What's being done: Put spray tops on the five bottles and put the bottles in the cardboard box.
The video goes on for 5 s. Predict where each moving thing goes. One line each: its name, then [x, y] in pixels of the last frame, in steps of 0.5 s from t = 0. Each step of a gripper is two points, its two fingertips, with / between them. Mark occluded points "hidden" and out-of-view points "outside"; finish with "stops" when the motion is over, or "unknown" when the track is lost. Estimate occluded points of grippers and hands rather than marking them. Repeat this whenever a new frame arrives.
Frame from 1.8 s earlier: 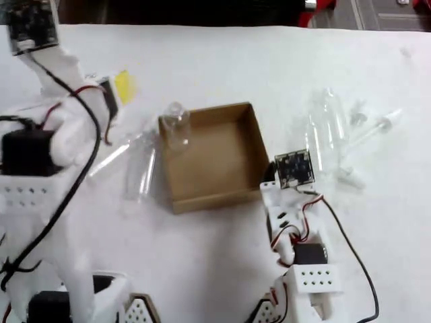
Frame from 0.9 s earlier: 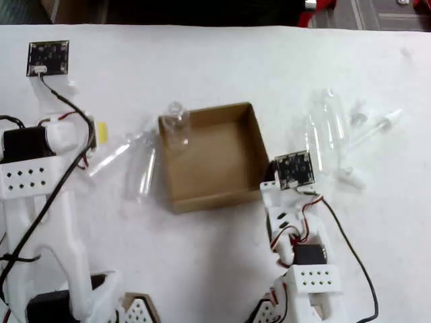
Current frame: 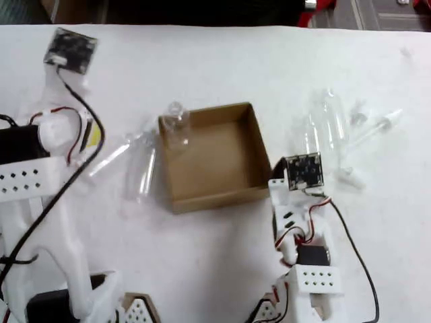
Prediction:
clear plastic bottle: [111, 157] [111, 157] [111, 157] [113, 157] [113, 150] [112, 138] [111, 127] hidden [210, 124] [217, 120] [217, 118]
left gripper: [82, 128]/[98, 133] [103, 113]/[122, 123] [127, 112]/[145, 124] [132, 124]/[149, 136] [133, 116]/[149, 125] [133, 94]/[148, 99] [133, 72]/[148, 72] [171, 89]/[188, 95] [204, 84]/[221, 89] [221, 78]/[237, 82] [219, 78]/[235, 83]

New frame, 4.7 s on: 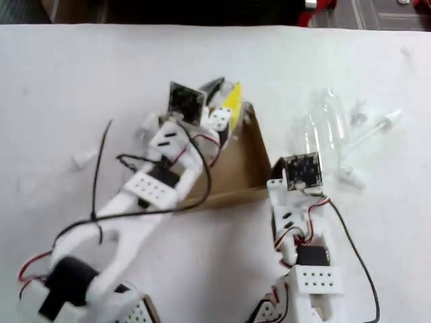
clear plastic bottle: [221, 118] [215, 117] [209, 117] [209, 119] [209, 120] [209, 121] [209, 120] [209, 120] [209, 123] [209, 131] [209, 131]
left gripper: [224, 77]/[240, 82] [216, 78]/[231, 83] [208, 79]/[222, 83] [208, 81]/[222, 85] [208, 83]/[222, 87] [208, 84]/[222, 89] [209, 83]/[222, 88] [209, 83]/[223, 87] [208, 89]/[222, 93] [209, 96]/[236, 106] [208, 75]/[234, 83]

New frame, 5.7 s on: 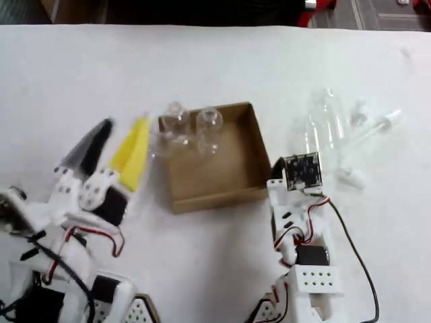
left gripper: [110, 118]/[147, 117] [92, 129]/[99, 127] [102, 138]/[109, 139] [110, 137]/[117, 139] [114, 138]/[121, 139] [116, 140]/[124, 141] [116, 138]/[124, 140] [117, 135]/[126, 137] [116, 131]/[125, 132] stops
right gripper: [281, 157]/[288, 157] [281, 157]/[288, 157] [281, 157]/[288, 157] [280, 160]/[288, 159] [275, 164]/[283, 162] [255, 166]/[262, 164] [242, 155]/[249, 151] [235, 147]/[243, 143] [225, 140]/[234, 135] [212, 139]/[224, 133] [209, 141]/[222, 135]

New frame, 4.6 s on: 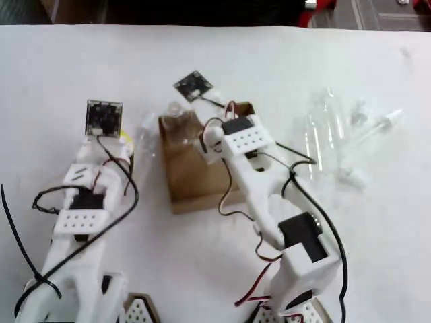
clear plastic bottle: [205, 130] [205, 128] [202, 125] [202, 123] stops
clear plastic bottle: [313, 147] [313, 147] [313, 147] [313, 147] [313, 147] [313, 147] [313, 147] [313, 147] [313, 147] [313, 147] [319, 134]
right gripper: [209, 139]/[222, 133] [209, 141]/[222, 135] [208, 137]/[220, 131] [209, 138]/[221, 132] [234, 132]/[248, 126] [263, 123]/[278, 120] [282, 117]/[299, 116] [302, 112]/[321, 113] [300, 116]/[320, 118] [298, 121]/[319, 123] [311, 102]/[325, 103]

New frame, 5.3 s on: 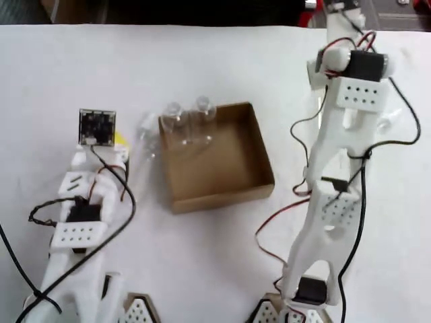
clear plastic bottle: [326, 116] [335, 106] [338, 93] [328, 98] [305, 139] [290, 138] [262, 140] [245, 137] [242, 131] [239, 124] [238, 123]
right gripper: [321, 75]/[335, 77] [335, 48]/[352, 50] [351, 24]/[372, 24] [339, 30]/[364, 28] [308, 73]/[329, 71] [293, 81]/[312, 78] [261, 91]/[277, 87] [241, 93]/[255, 89] [237, 90]/[251, 86] [234, 87]/[246, 83] [233, 87]/[245, 84]

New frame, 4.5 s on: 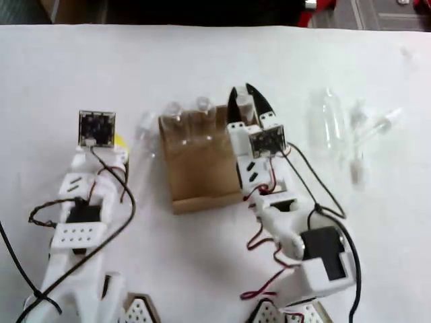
right gripper: [234, 87]/[246, 83] [233, 87]/[245, 84] [232, 88]/[244, 85] [231, 89]/[243, 85] [224, 89]/[236, 85] [224, 96]/[244, 89] [226, 98]/[247, 90] [230, 101]/[250, 93] [244, 111]/[261, 104] [283, 124]/[293, 122] [303, 139]/[308, 140]

